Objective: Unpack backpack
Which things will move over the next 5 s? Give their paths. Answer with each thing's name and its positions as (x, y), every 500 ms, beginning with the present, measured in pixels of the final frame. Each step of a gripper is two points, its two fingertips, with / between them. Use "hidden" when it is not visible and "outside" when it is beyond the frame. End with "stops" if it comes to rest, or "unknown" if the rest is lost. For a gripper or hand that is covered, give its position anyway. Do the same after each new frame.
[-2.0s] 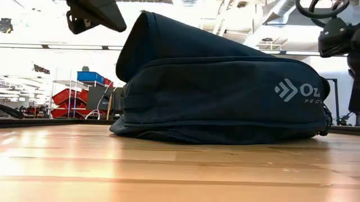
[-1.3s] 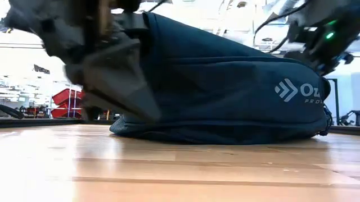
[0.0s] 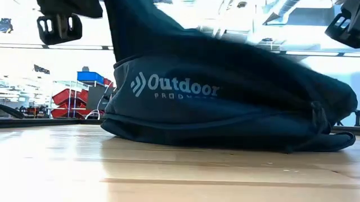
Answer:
robot's left gripper: (106, 25)/(106, 25) (146, 82)/(146, 82) (101, 11)/(101, 11) (102, 7)/(102, 7) (88, 39)/(88, 39) (92, 38)/(92, 38) (93, 38)/(93, 38) (102, 43)/(102, 43) (106, 46)/(106, 46) (131, 54)/(131, 54) (142, 34)/(142, 34)
robot's right gripper: (355, 32)/(355, 32) (299, 59)/(299, 59) (257, 41)/(257, 41) (212, 66)/(212, 72) (211, 97)/(210, 103) (206, 70)/(206, 70) (231, 81)/(232, 82) (243, 52)/(246, 57) (318, 37)/(308, 47) (271, 5)/(268, 18) (245, 11)/(248, 23)

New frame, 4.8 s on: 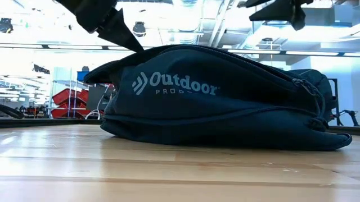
black backpack: (214, 99) (214, 99) (214, 99) (214, 99) (214, 99) (224, 108) (228, 108) stops
robot's left gripper: (142, 50)/(143, 50) (146, 21)/(147, 21) (176, 2)/outside (155, 10)/outside (67, 82)/(62, 70) (157, 138)/(157, 138) (147, 82)/(147, 82) outside (200, 20)/outside (186, 50)/(193, 33) (183, 57)/(189, 41)
robot's right gripper: (246, 6)/(250, 17) (231, 20)/(235, 29) (289, 12)/(273, 29) (334, 45)/(305, 53) (324, 49)/(304, 57) (338, 49)/(316, 58) (345, 43)/(323, 56) (342, 48)/(315, 60) outside/(323, 31) (331, 44)/(297, 45) (260, 107)/(245, 83)

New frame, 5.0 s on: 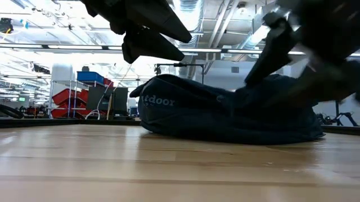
black backpack: (230, 109) (229, 107) (228, 95) (228, 92) (229, 92) (229, 94) (243, 88) (270, 85) (281, 85) (285, 83) (287, 78)
robot's left gripper: (183, 57)/(189, 41) (175, 68)/(180, 54) (188, 51)/(193, 30) (205, 78)/(218, 68) (212, 73)/(224, 63) (226, 54)/(226, 54) (208, 42)/(208, 42) (168, 53)/(168, 53) (156, 57)/(156, 57) (181, 26)/(181, 26) (182, 26)/(182, 26)
robot's right gripper: (260, 107)/(245, 83) (228, 83)/(228, 82) (220, 50)/(220, 50) (224, 47)/(224, 47) (225, 48)/(225, 48) (236, 56)/(236, 56) (266, 39)/(266, 39) (340, 24)/(340, 24) outside outside (213, 40)/(214, 43)

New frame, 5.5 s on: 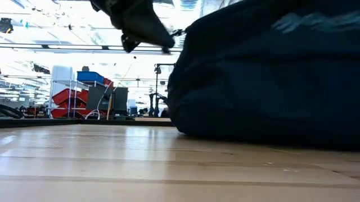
black backpack: (290, 73) (298, 75) (301, 76) (301, 77) (278, 81) (241, 87) (204, 95) stops
robot's left gripper: (171, 47)/(171, 47) (190, 33)/(190, 33) (188, 48)/(188, 48) (177, 64)/(177, 64) (175, 66)/(175, 66) (177, 69)/(177, 69) (173, 74)/(173, 74) (186, 39)/(186, 39) outside outside (187, 29)/(189, 15)
robot's right gripper: (271, 13)/(271, 14) outside outside outside outside (261, 95)/(261, 95) (300, 75)/(300, 75) (272, 27)/(272, 27) outside (228, 7)/(226, 25) outside/(257, 16)

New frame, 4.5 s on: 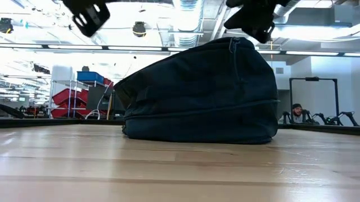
black backpack: (204, 95) (204, 95) (205, 96) (208, 96) (210, 97) (210, 97) (212, 98) (216, 99) stops
robot's left gripper: outside (187, 29)/(189, 15) (237, 67)/(247, 50) (246, 60)/(257, 44) (257, 38)/(270, 13) (255, 75)/(275, 57) (253, 88)/(283, 63) (262, 85)/(281, 69) (286, 45)/(286, 44) (287, 38)/(287, 38) (290, 34)/(290, 34)
robot's right gripper: (228, 7)/(226, 25) outside/(257, 16) (285, 11)/(264, 26) (291, 16)/(270, 29) (295, 25)/(275, 35) (298, 29)/(278, 38) (300, 31)/(279, 40) (301, 32)/(280, 41) (303, 37)/(278, 43) (291, 29)/(268, 34) (275, 51)/(257, 50)

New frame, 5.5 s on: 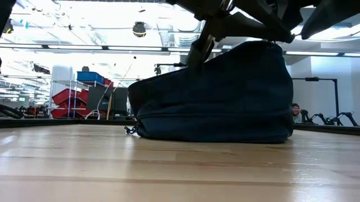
black backpack: (217, 98) (218, 96) (232, 97) (247, 100) (249, 97) (256, 91) (263, 87) (269, 84) (274, 82) (283, 82) (290, 81)
robot's left gripper: (287, 37)/(287, 37) (292, 22)/(292, 22) (275, 26)/(275, 26) (148, 70)/(148, 70) (127, 67)/(127, 67) (164, 39)/(164, 39) outside outside outside (171, 7)/(171, 7) (172, 22)/(172, 22)
robot's right gripper: (299, 38)/(274, 39) (274, 65)/(263, 64) (289, 51)/(289, 51) (317, 68)/(317, 68) (324, 64)/(324, 64) (331, 41)/(312, 48) outside outside/(229, 9) (244, 47)/(241, 49) (286, 33)/(286, 33) (330, 25)/(330, 25)

